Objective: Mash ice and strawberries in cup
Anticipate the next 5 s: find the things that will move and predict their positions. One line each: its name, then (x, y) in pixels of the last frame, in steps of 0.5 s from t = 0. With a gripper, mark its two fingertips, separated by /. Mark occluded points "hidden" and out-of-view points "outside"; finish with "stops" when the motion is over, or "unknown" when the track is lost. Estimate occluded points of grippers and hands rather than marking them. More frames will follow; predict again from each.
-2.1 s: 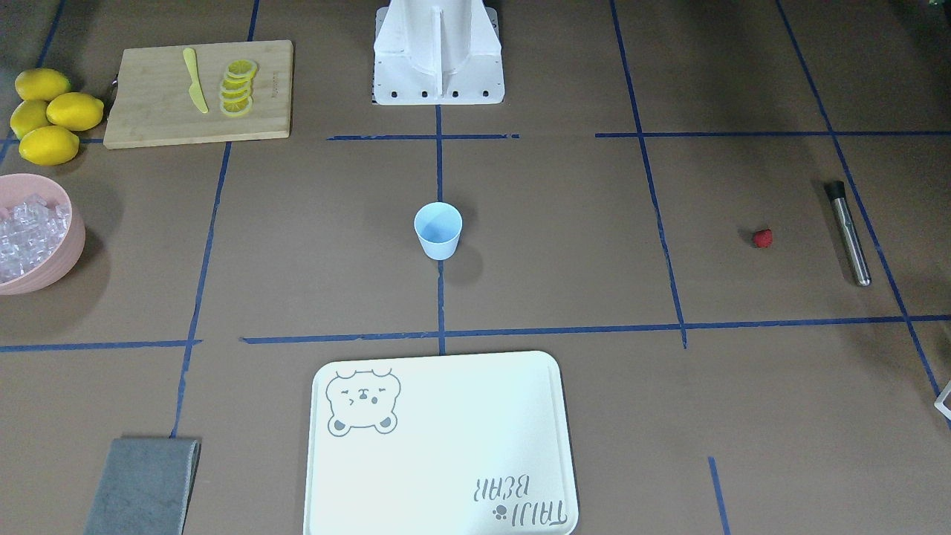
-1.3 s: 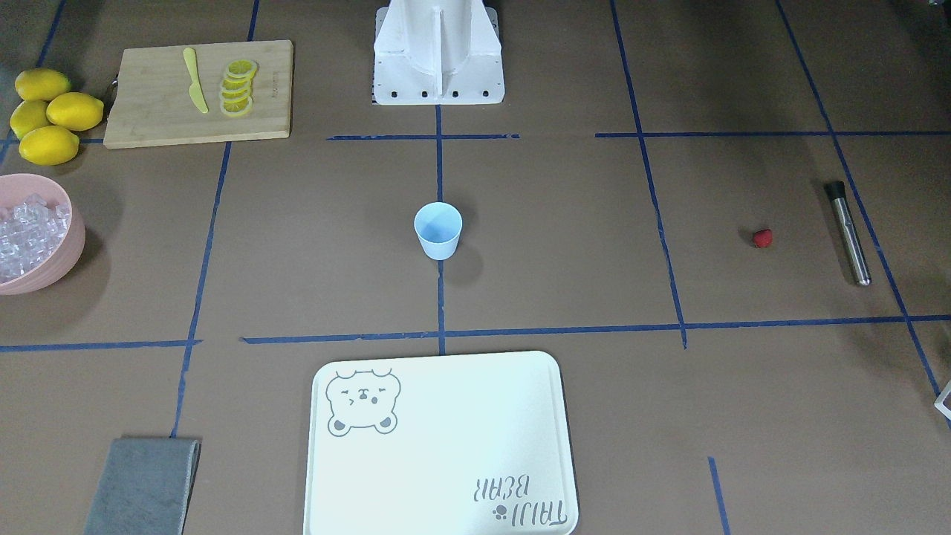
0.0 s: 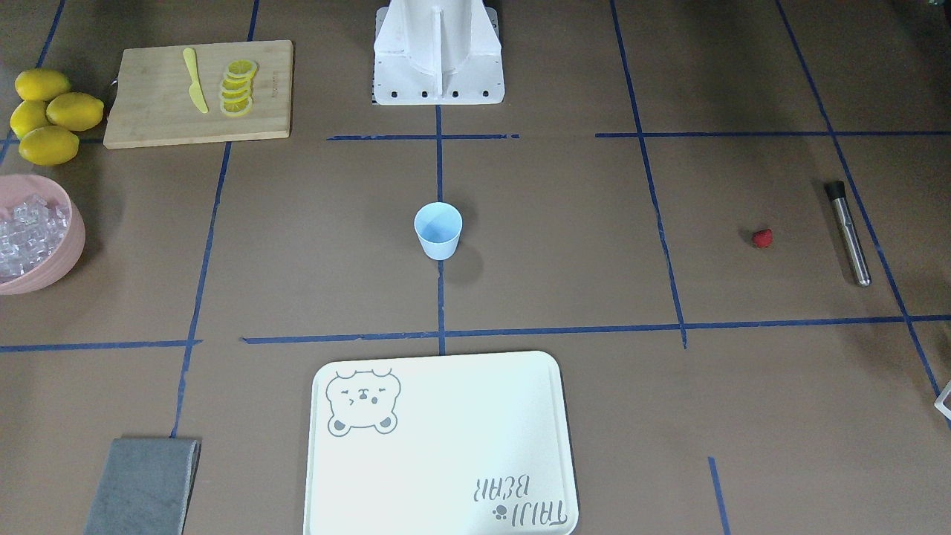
robot's right gripper: outside outside outside outside outside (4, 215)/outside (6, 215)/outside (9, 216)/outside (3, 219)/outside outside outside

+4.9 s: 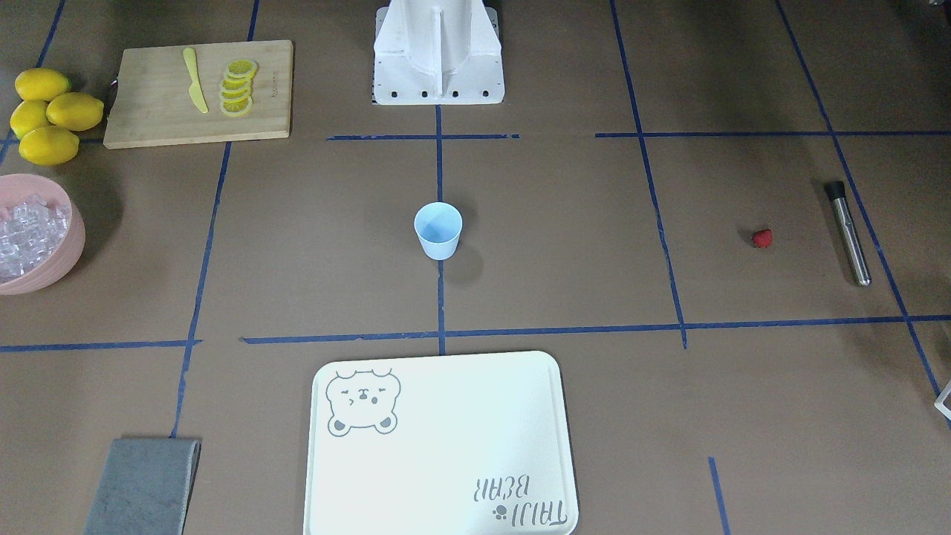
clear ice cube: hidden (7, 204) (195, 198) (345, 192) (403, 198) (418, 211) (432, 223) hidden hidden hidden (437, 239)
robot's right gripper: outside outside (206, 196)/(190, 199) (364, 183)/(349, 184) (435, 202)/(421, 202) (442, 210)/(429, 209) (443, 210)/(430, 210) (448, 210)/(427, 209) (463, 206)/(413, 205) (466, 205)/(411, 204) (464, 201)/(406, 200)

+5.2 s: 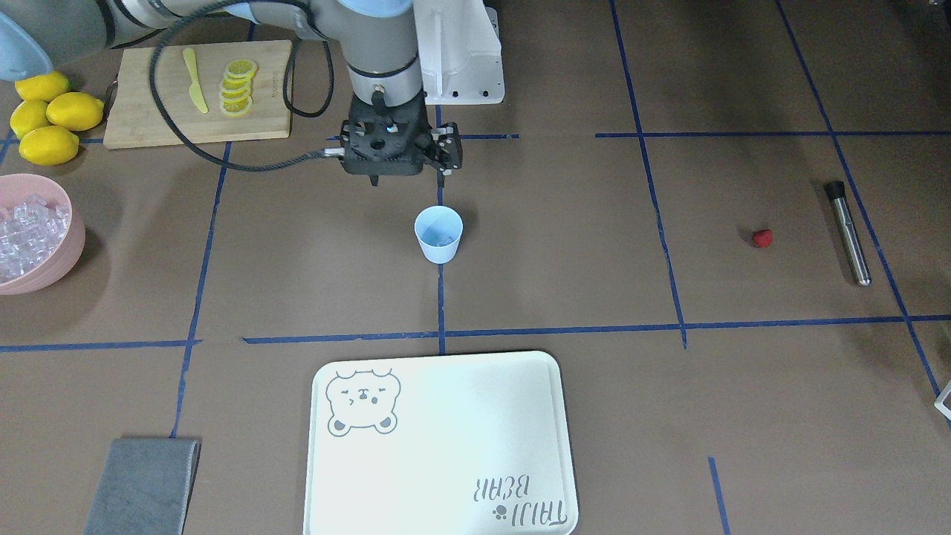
robot's right gripper: (439, 186)/(378, 184) (301, 145)/(235, 144) (169, 141)/(103, 146) (68, 160)/(1, 167) (44, 187)/outside (45, 206)/outside (44, 209)/outside (43, 210)/outside (42, 211)/(0, 215) (45, 211)/(3, 214) (54, 210)/(13, 213)

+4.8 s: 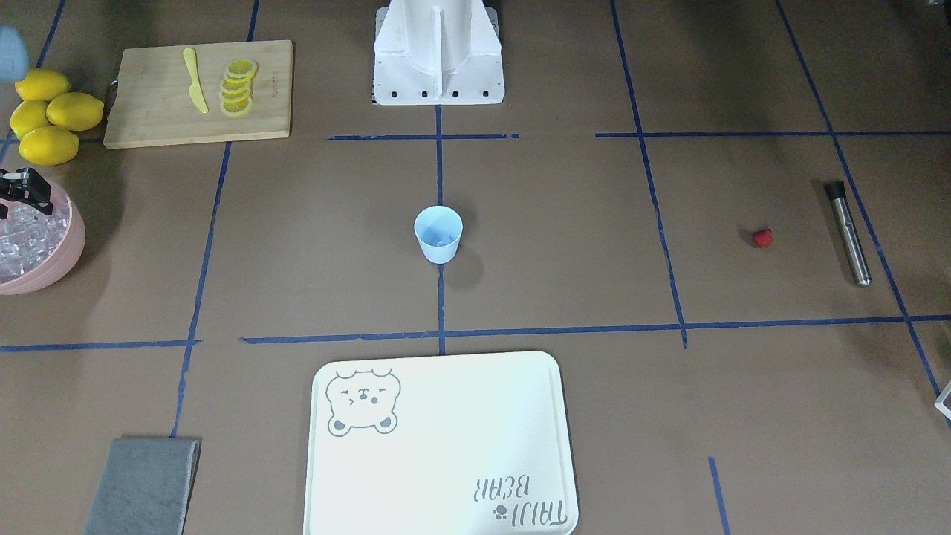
clear ice cube: (28, 214) (28, 214) (25, 208) (21, 198) (23, 189) (158, 202) (292, 215) (426, 228) (437, 229) stops
robot's right gripper: (51, 210)/(10, 214) (54, 209)/(15, 213) (45, 211)/(26, 213) (32, 203)/(17, 204) (41, 188)/(24, 189) (187, 193)/(170, 195) (364, 195)/(349, 195) (439, 215)/(426, 214) (444, 213)/(431, 212) (447, 212)/(432, 212) (454, 212)/(425, 211)

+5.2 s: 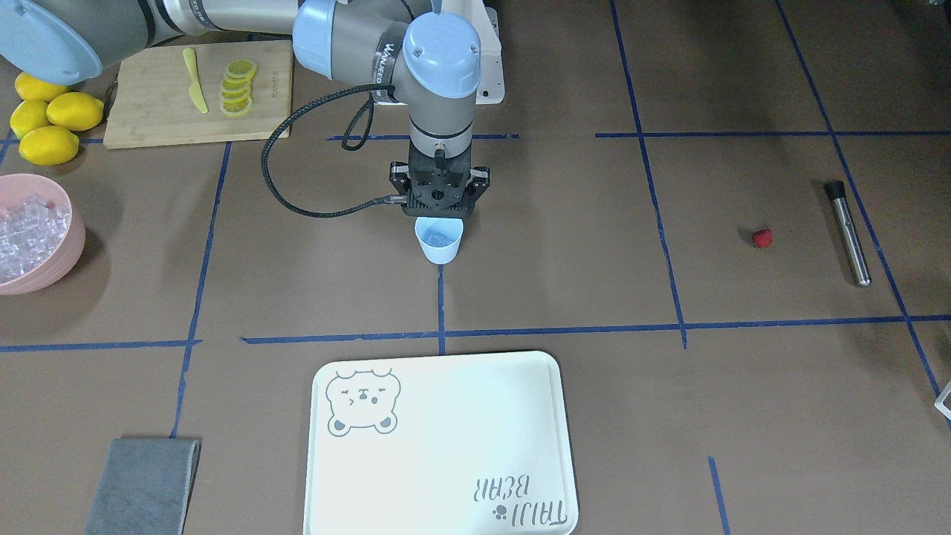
robot's right gripper: (454, 212)/(425, 211) (459, 211)/(421, 209) (464, 209)/(406, 206) (354, 199)/(289, 201) (180, 194)/(109, 198) (67, 193)/outside (24, 203)/outside (18, 224)/outside (26, 236)/outside (35, 242)/outside (31, 241)/outside

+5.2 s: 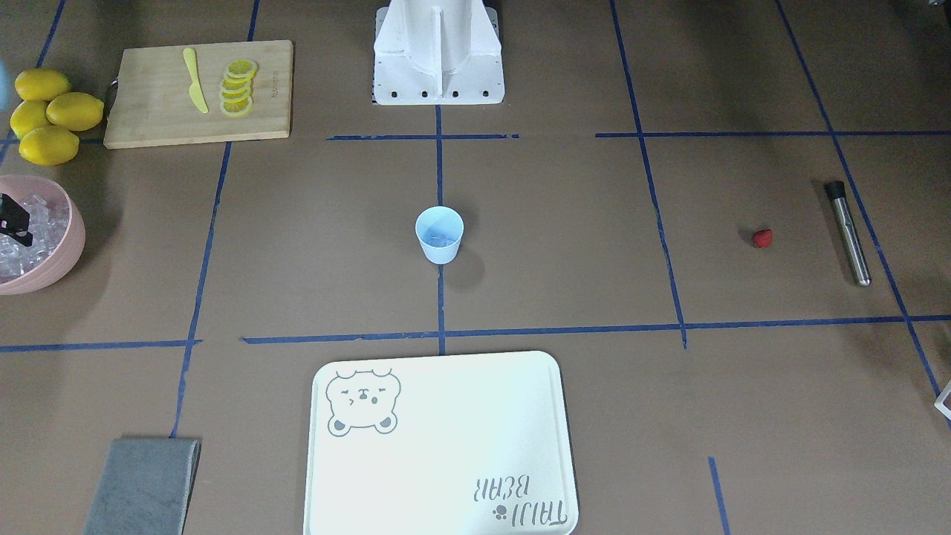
clear ice cube: (10, 250) (10, 250) (10, 249) (8, 240) (11, 231) (100, 221) (200, 214) (305, 209) (410, 204) (435, 211) (440, 215)
robot's right gripper: (30, 242)/outside (30, 242)/outside (29, 242)/outside (18, 242)/(3, 244) (19, 222)/(3, 225) (73, 210)/(57, 213) (268, 201)/(253, 202) (398, 197)/(384, 197) (434, 200)/(420, 199) (448, 205)/(434, 205) (450, 207)/(436, 206)

